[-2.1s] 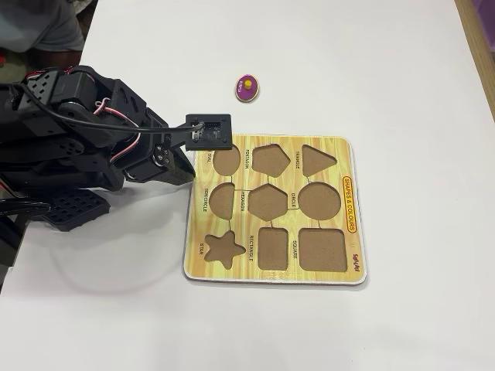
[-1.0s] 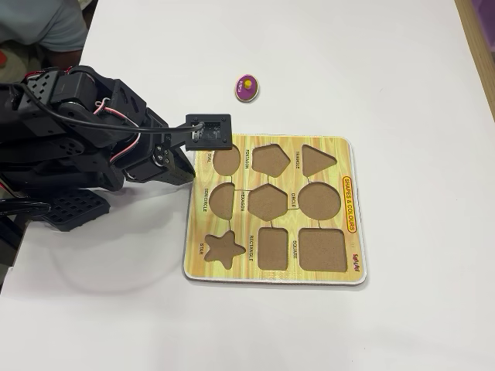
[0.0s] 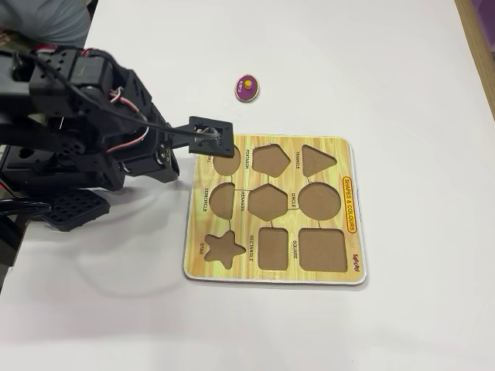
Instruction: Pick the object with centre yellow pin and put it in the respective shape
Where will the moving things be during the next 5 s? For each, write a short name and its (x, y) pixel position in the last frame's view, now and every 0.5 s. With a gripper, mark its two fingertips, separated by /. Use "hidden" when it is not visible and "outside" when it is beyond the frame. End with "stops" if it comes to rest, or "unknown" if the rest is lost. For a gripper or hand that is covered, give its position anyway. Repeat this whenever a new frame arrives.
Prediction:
gripper: (176, 178)/(176, 178) (218, 156)/(218, 156) (229, 130)/(229, 130) (231, 86)/(231, 86) (242, 71)/(242, 71) (247, 72)/(247, 72) (246, 70)/(246, 74) (250, 71)/(250, 75) (250, 72)/(252, 82) (248, 83)/(250, 93) (249, 83)/(250, 93)

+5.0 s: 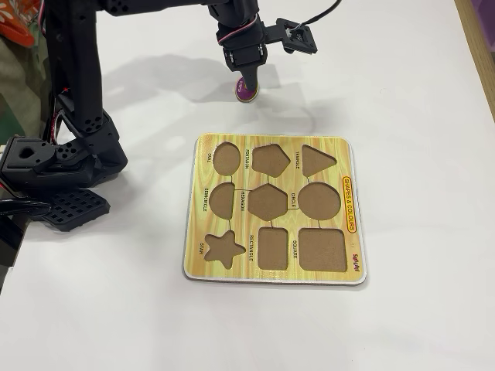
purple oval piece with yellow pin: (247, 88) (247, 88) (247, 89) (247, 90) (247, 90) (247, 90) (247, 90) (251, 93) (254, 102) (232, 117) (221, 138)
gripper: (249, 83)/(250, 93) (248, 84)/(250, 94) (246, 90)/(247, 99) (246, 90)/(247, 99) (245, 91)/(247, 100) (244, 93)/(246, 102) (244, 93)/(245, 97) (249, 92)/(250, 96) (254, 102)/(253, 108) (232, 116)/(232, 122) (222, 135)/(222, 141)

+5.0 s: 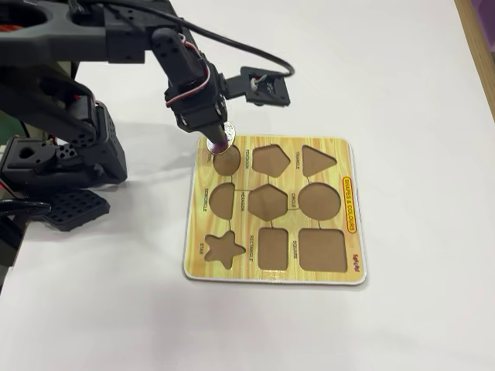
purple oval piece with yellow pin: (221, 138) (217, 148) (213, 158) (215, 159) (222, 158) (225, 157) (229, 152) (229, 153) (228, 156) stops
gripper: (222, 135)/(222, 141) (218, 150)/(221, 155) (213, 155)/(215, 160) (218, 156)/(220, 161) (220, 157)/(221, 162) (222, 154)/(224, 159) (228, 149)/(230, 154) (228, 149)/(230, 154) (229, 151)/(231, 156) (225, 155)/(227, 160) (225, 155)/(227, 160)

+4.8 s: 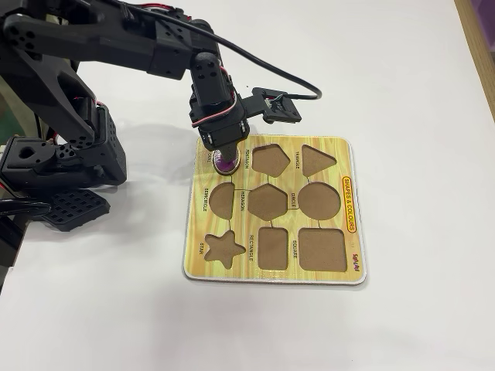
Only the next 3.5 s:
gripper: (225, 155)/(227, 160) (225, 155)/(231, 170) (226, 153)/(232, 169) (226, 139)/(228, 158) (226, 129)/(225, 149) (233, 134)/(231, 155) (207, 181)/(201, 200) (200, 182)/(194, 201)

